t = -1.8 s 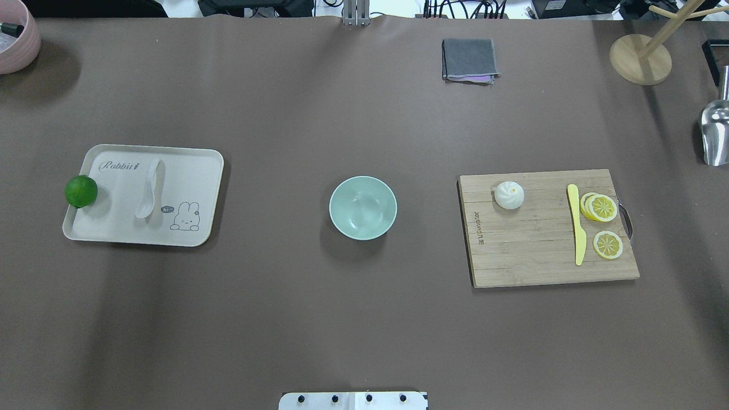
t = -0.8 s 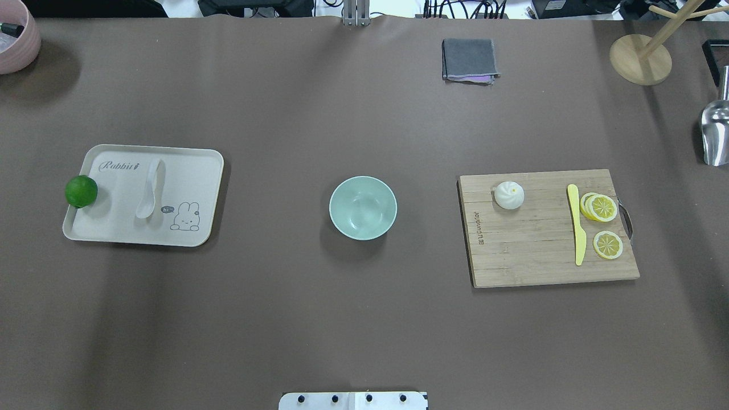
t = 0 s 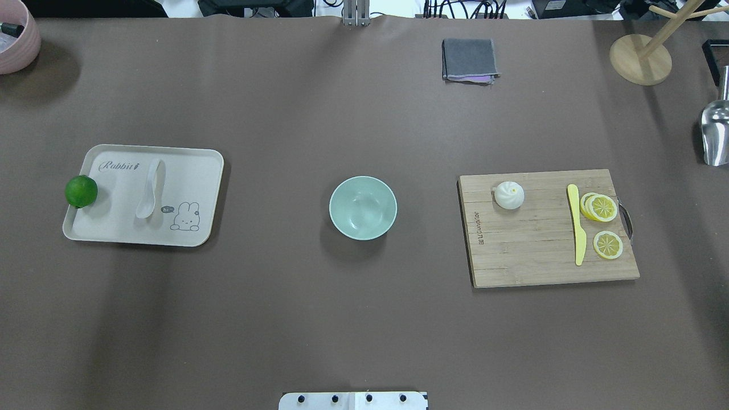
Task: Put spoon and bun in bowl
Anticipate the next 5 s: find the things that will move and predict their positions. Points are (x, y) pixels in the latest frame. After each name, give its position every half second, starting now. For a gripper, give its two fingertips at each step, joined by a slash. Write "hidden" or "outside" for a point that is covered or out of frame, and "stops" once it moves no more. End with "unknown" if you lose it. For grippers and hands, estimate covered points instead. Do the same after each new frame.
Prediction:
white ceramic spoon: (148, 190) (148, 190) (148, 190) (148, 190) (148, 190) (148, 190) (148, 190) (151, 194) (199, 195) (264, 196) (329, 197)
robot's left gripper: outside outside outside outside (77, 152)/(118, 150) (121, 166)/(157, 167) (138, 178)/(160, 179) (152, 179)/(159, 179) (202, 165)/(209, 165) (288, 173)/(295, 172) (338, 179)/(346, 178)
robot's right gripper: outside outside outside (717, 173)/outside (631, 174)/(672, 168) (575, 191)/(615, 184) (565, 196)/(604, 188) (562, 197)/(602, 189) (549, 192)/(588, 183) (529, 194)/(566, 184) (510, 196)/(546, 185)

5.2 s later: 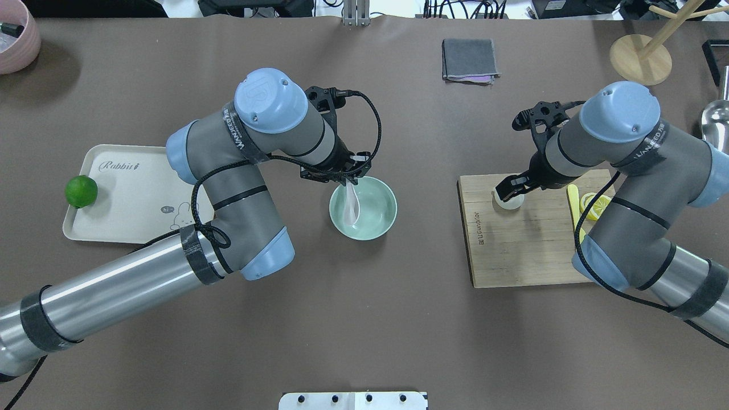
white steamed bun: (509, 195) (509, 195) (509, 195) (483, 189) (413, 184) (379, 208) (370, 215) (373, 215) stops
robot's left gripper: (345, 180)/(353, 179) (352, 183)/(362, 181) (338, 180)/(376, 173) (289, 168)/(330, 160) (152, 158)/(191, 160) (94, 154)/(132, 160) (88, 156)/(126, 162) (71, 160)/(110, 166) outside/(32, 174) outside outside
robot's right gripper: (504, 197)/(539, 186) (496, 198)/(529, 187) (500, 199)/(517, 194) (483, 185)/(489, 183) (408, 182)/(413, 182) (369, 204)/(378, 204) (355, 213)/(397, 210) (406, 197)/(449, 196) (544, 171)/(584, 164) (677, 176)/(716, 162) outside

